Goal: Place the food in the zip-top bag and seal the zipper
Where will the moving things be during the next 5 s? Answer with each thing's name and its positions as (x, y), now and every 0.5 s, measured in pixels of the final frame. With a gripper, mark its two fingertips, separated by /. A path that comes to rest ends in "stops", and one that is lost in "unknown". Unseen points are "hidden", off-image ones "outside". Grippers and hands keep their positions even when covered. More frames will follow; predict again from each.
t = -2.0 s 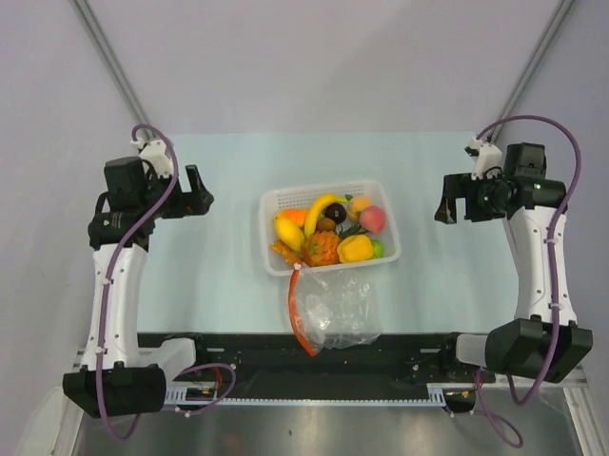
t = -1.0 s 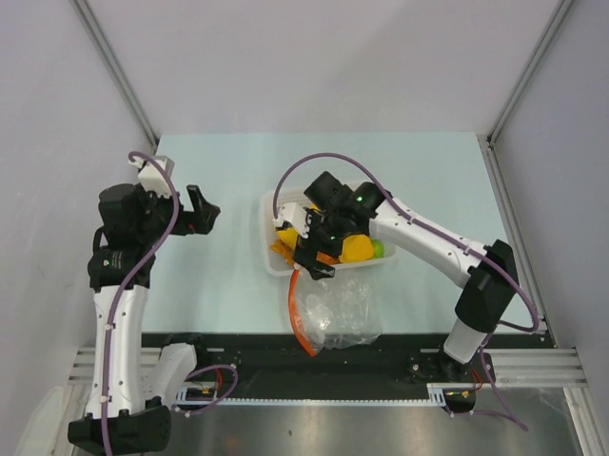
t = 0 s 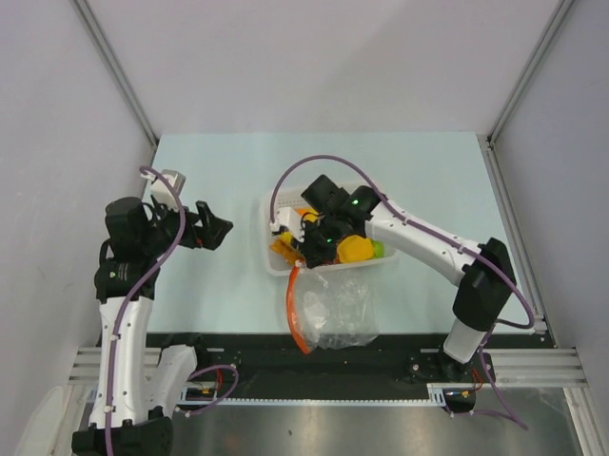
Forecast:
clear zip-top bag with orange zipper: (331, 309) (312, 310) (302, 311) (301, 310) (297, 302) (325, 274) (330, 274) (336, 261) (367, 208) (381, 200) (397, 200)
robot's left gripper: (202, 216)/(231, 223) (253, 227)/(267, 252) (228, 224)/(248, 244) (211, 218)/(235, 229) (225, 219)/(245, 235) (265, 241)/(275, 266) (293, 249)/(302, 272) (319, 253)/(319, 253) (355, 205)/(355, 205) (380, 195)/(380, 195) (385, 196)/(385, 196)
robot's right gripper: (309, 265)/(309, 265) (346, 225)/(346, 225) (302, 279)/(305, 244) (273, 275)/(277, 259) (301, 247)/(301, 247) (331, 245)/(331, 245) (333, 243)/(333, 243) (342, 243)/(355, 206) (384, 189)/(415, 174) (391, 190)/(411, 183) (406, 199)/(406, 199)

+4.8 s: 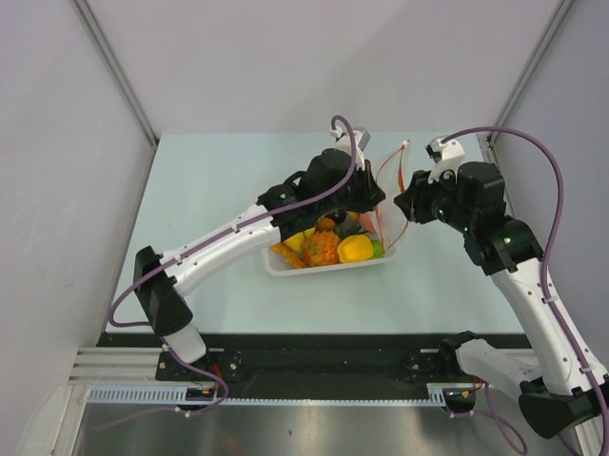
clear zip-top bag with orange zipper: (390, 198) (408, 205) (427, 219) (431, 232) (424, 237) (419, 239) (417, 241) (419, 244) (425, 245) (419, 244) (416, 245)
yellow bell pepper: (355, 249) (355, 249) (355, 249) (356, 248) (358, 246) (377, 228) (401, 211) (403, 232) (419, 242) (412, 243) (410, 244)
robot's left gripper: (384, 195)/(384, 195) (368, 200)/(369, 200) (376, 214)/(397, 230) (352, 225)/(371, 248) (345, 241)/(362, 259) (354, 224)/(367, 239) (402, 213)/(415, 230) (385, 223)/(407, 239) (356, 181)/(380, 203) (358, 208)/(374, 231) (375, 205)/(388, 230)
robot's right gripper: (397, 198)/(403, 196) (450, 205)/(450, 205) (461, 218)/(461, 218) (446, 232)/(446, 232) (439, 236)/(439, 236) (433, 233)/(433, 233) (427, 233)/(427, 233) (426, 233)/(426, 233) (435, 231)/(435, 231) (429, 233)/(429, 233) (427, 234)/(427, 234)

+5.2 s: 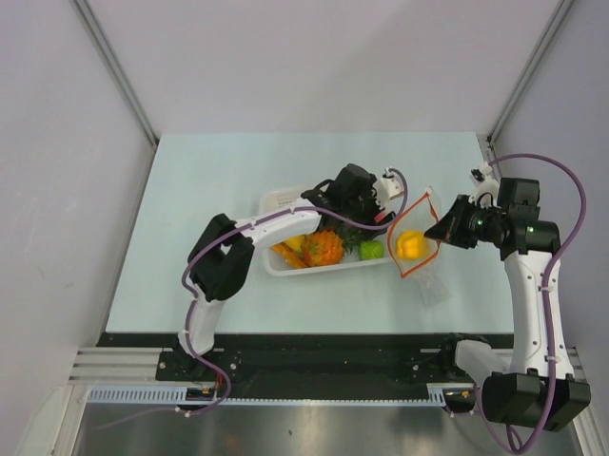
clear zip-top bag with orange zipper: (417, 246) (415, 248) (411, 259) (415, 266) (417, 267) (416, 267) (420, 262) (430, 245) (428, 234) (423, 229) (422, 231)
yellow bell pepper: (411, 245) (409, 246) (410, 257) (413, 264) (415, 266) (417, 267) (421, 264) (420, 248) (419, 236) stops
pink-red peach: (378, 218) (375, 210) (398, 213) (406, 241) (410, 245) (412, 248) (418, 256) (429, 263) (428, 258) stops
robot's left gripper: (372, 206)/(386, 231) (370, 208)/(378, 226) (392, 187)/(401, 209) (403, 233)/(410, 252) (392, 232)/(404, 260) (381, 242)/(394, 259) (395, 253)/(395, 253) (399, 243)/(399, 243) (397, 222)/(397, 222) (389, 215)/(389, 215) (384, 214)/(384, 215)
robot's right gripper: (426, 234)/(426, 234) (424, 234)/(424, 234) (416, 247)/(416, 247) (421, 248)/(421, 248) (423, 250)/(423, 250) (423, 251)/(423, 251) (452, 230)/(452, 230) (464, 243)/(464, 243) (462, 235)/(462, 235) (452, 237)/(452, 237) (453, 228)/(453, 228)

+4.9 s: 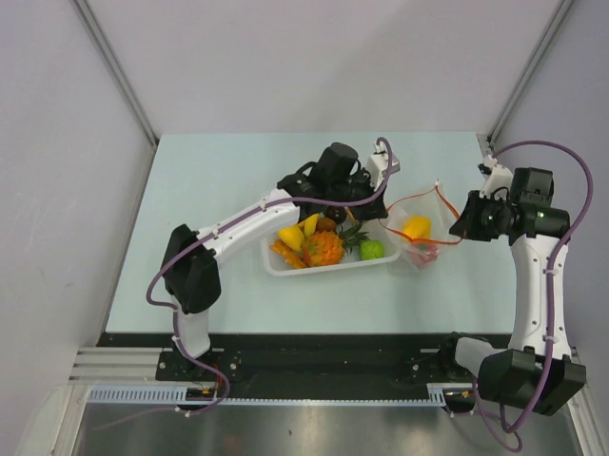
clear zip-top bag with orange zipper: (421, 228) (425, 239) stops
yellow bell pepper: (416, 229) (422, 248) stops
pink-red peach: (423, 252) (426, 272) (423, 273) stops
orange peach with leaf: (360, 208) hidden (362, 210) (367, 210) (365, 211) (372, 196) (397, 189) (428, 209) (431, 233) (431, 249) (431, 250)
robot's left gripper: (387, 214)/(387, 214) (362, 201)/(377, 218) (350, 183)/(366, 204) (353, 199)/(366, 223) (356, 204)/(366, 221) (361, 187)/(372, 205) (379, 182)/(389, 201) (419, 194)/(427, 222) (358, 179)/(374, 204) (277, 225)/(284, 252) (287, 245)/(286, 260)

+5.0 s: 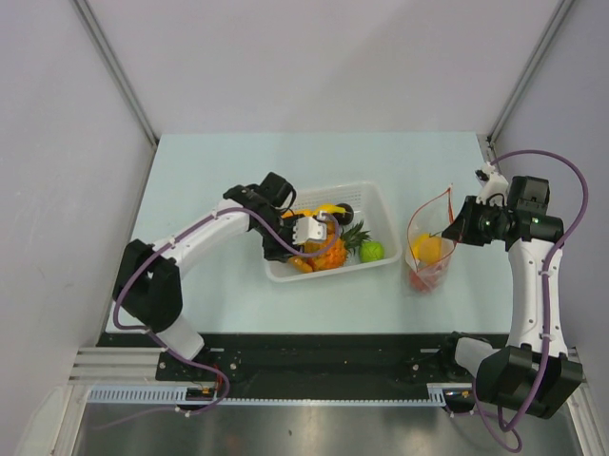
clear zip-top bag with orange zipper: (429, 242) (428, 242) (425, 241) (424, 243) (422, 244) (419, 242) stops
orange peach with leaf: (431, 250) (429, 249) (426, 247) (425, 250) (423, 251) (419, 249) (417, 248) (419, 248) stops
knobbly orange ginger root: (295, 259) (312, 222) (367, 178) (385, 194) (401, 205) (406, 208) (409, 216) (407, 226) (406, 227) (408, 228) (411, 229)
robot's left gripper: (287, 243)/(286, 261) (287, 236)/(286, 236) (362, 178)/(363, 179) (401, 231)/(402, 232) (386, 201)/(387, 202) (398, 200)/(398, 200) (393, 208)/(399, 210) (344, 183)/(370, 199) (285, 227)/(290, 252) (304, 244)/(289, 267) (303, 250)/(286, 266)
robot's right gripper: (444, 234)/(444, 234) (443, 233)/(443, 233) (440, 230)/(440, 230) (436, 229)/(436, 229) (435, 231)/(435, 231) (433, 230)/(433, 230) (431, 227)/(431, 227) stops

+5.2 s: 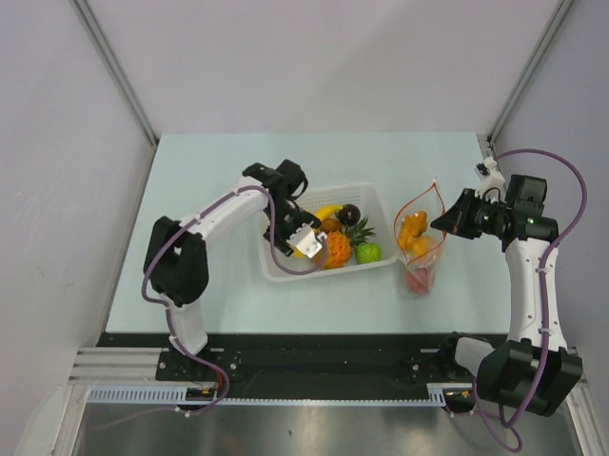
pink-red peach: (419, 279) (419, 279) (419, 279) (416, 285) (416, 276) (417, 282) (414, 281) (415, 278) (418, 274) (407, 272) (421, 271)
orange peach with leaf: (422, 249) (422, 249) (422, 249) (422, 255) (420, 246) (421, 252) (422, 250) (425, 247) (428, 244) (426, 245) (429, 238)
yellow mango: (301, 244) (373, 165) (422, 208) (420, 203) (424, 208) (423, 223) (429, 220) (430, 219) (429, 219) (420, 217) (428, 214)
robot's left gripper: (303, 232)/(286, 250) (372, 154)/(374, 182) (417, 203)/(434, 211) (414, 197)/(430, 208) (418, 194)/(439, 214) (371, 180)/(392, 200) (385, 203)/(398, 213) (407, 206)/(407, 206) (400, 219)/(400, 219) (399, 210)/(399, 210) (399, 201)/(399, 202)
robot's right gripper: (433, 224)/(433, 224) (434, 224)/(434, 224) (434, 225)/(434, 225) (430, 223)/(430, 223) (433, 223)/(433, 223) (435, 223)/(435, 223) (435, 224)/(435, 224) (452, 214)/(452, 214) (449, 229)/(449, 229) (444, 231)/(444, 231) (447, 217)/(447, 217)

